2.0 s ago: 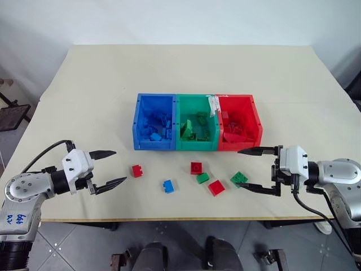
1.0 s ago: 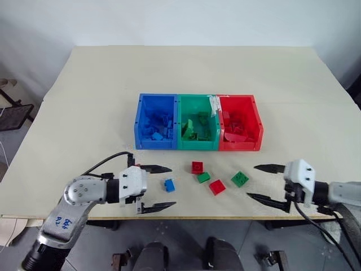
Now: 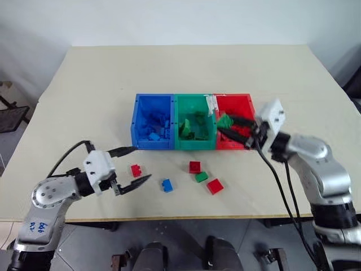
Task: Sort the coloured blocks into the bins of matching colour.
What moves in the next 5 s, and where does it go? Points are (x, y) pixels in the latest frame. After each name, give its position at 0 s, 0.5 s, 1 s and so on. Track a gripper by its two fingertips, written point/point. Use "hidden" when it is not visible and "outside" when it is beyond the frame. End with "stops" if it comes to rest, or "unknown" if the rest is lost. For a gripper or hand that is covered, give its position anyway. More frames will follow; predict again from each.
green square block: (225, 122) (201, 126) (198, 127) (196, 127) (199, 126) (199, 126) stops
red square block: (215, 186) (213, 186) (215, 186) (214, 185) (216, 186) (216, 182) (217, 177) (242, 103) (229, 117) stops
left gripper: (138, 148)/(152, 174) (125, 147)/(142, 170) (146, 148)/(158, 176) (172, 157)/(176, 186) (162, 162)/(166, 192) (158, 161)/(163, 191) (158, 160)/(164, 189) (151, 143)/(164, 168) (151, 143)/(164, 168) (155, 153)/(162, 180) (145, 165)/(151, 193)
right gripper: (226, 116)/(217, 128) (209, 101)/(195, 118) (237, 123)/(225, 147) (255, 155)/(250, 184) (218, 169)/(220, 191) (209, 176)/(211, 187) (210, 170)/(211, 180) (244, 94)/(237, 103) (239, 93)/(226, 108) (252, 144)/(243, 169) (218, 163)/(216, 189)

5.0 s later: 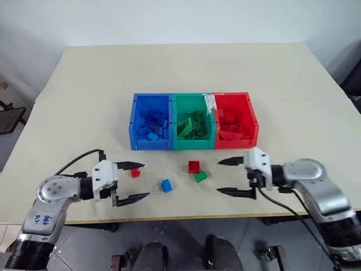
small green block: (200, 177) (200, 176) (200, 164) (193, 133) (195, 134) stops
red square block: (194, 167) (189, 168) (185, 168) (184, 169) (186, 169) (187, 168) (188, 169) (193, 158) (216, 112) (227, 120) (230, 120)
left gripper: (145, 165)/(151, 193) (137, 168)/(144, 196) (133, 154)/(145, 180) (124, 150)/(139, 172) (133, 151)/(144, 176) (151, 160)/(156, 189) (133, 166)/(141, 194) (136, 161)/(145, 188) (141, 147)/(154, 173) (135, 143)/(148, 168) (108, 154)/(120, 177)
right gripper: (218, 163)/(216, 189) (194, 167)/(192, 187) (197, 159)/(195, 169) (193, 105)/(184, 121) (221, 128)/(214, 154) (253, 160)/(248, 186) (183, 154)/(182, 178) (193, 151)/(190, 164) (222, 103)/(210, 117) (232, 108)/(221, 130) (230, 154)/(229, 183)

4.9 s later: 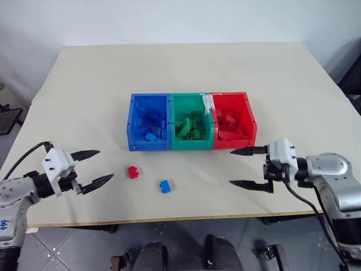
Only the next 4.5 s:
small blue block: (165, 186) (167, 186) (168, 185) (174, 156) (156, 122) (147, 116) (148, 116) (149, 117) (151, 117) (153, 116)
small red block: (133, 172) (136, 171) (138, 170) hidden (137, 171) (133, 172) (135, 172) (136, 173) (148, 166) (202, 126)
left gripper: (100, 151)/(114, 174) (137, 164)/(147, 187) (166, 176)/(172, 193) (171, 151)/(179, 163) (158, 111)/(168, 121) (125, 124)/(139, 143) (113, 146)/(126, 164) (128, 160)/(136, 175) (149, 161)/(153, 172) (203, 120)/(208, 133)
right gripper: (230, 152)/(228, 181) (233, 159)/(230, 189) (235, 164)/(231, 195) (238, 154)/(228, 181) (251, 133)/(234, 158) (237, 133)/(224, 161) (222, 144)/(215, 175) (220, 154)/(217, 185) (229, 157)/(224, 186) (271, 143)/(251, 164)

